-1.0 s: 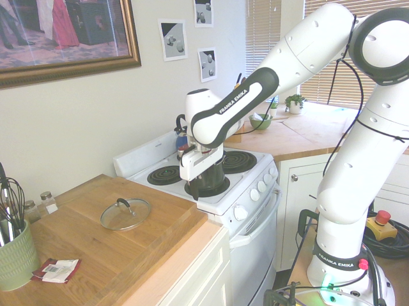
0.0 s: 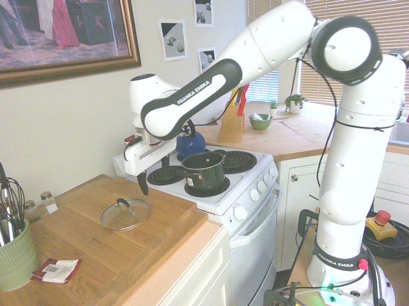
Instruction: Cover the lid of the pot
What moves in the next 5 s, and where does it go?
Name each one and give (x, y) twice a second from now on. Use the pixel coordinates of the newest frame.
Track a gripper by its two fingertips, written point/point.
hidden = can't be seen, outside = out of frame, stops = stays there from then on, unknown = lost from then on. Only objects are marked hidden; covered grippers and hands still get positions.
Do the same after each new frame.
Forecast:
glass pot lid: (126, 214) (126, 214) (126, 214) (126, 214) (126, 214) (127, 207) (131, 186) (135, 166) (162, 147) (192, 143) (198, 147)
robot gripper: (146, 195)/(166, 177) (135, 203)/(155, 186) (123, 210)/(144, 195) (117, 213)/(135, 201) (119, 209)/(129, 202) (120, 201)/(126, 197) (125, 180)/(131, 176) (129, 159)/(136, 156) (156, 140)/(162, 137) (186, 137)/(193, 134) (193, 141)/(199, 138)

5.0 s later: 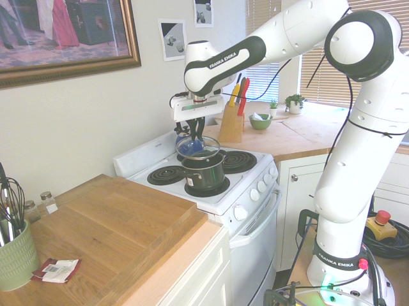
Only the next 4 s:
glass pot lid: (198, 147) (201, 152) (202, 156) (201, 156) (200, 154) (200, 151) (201, 154) (202, 157) (203, 161)
robot gripper: (193, 141)/(199, 138) (196, 145)/(202, 143) (196, 150)/(203, 147) (195, 149)/(201, 146) (195, 147)/(201, 144) (195, 145)/(201, 141) (196, 147)/(201, 144) (197, 151)/(202, 149) (197, 155)/(203, 152)

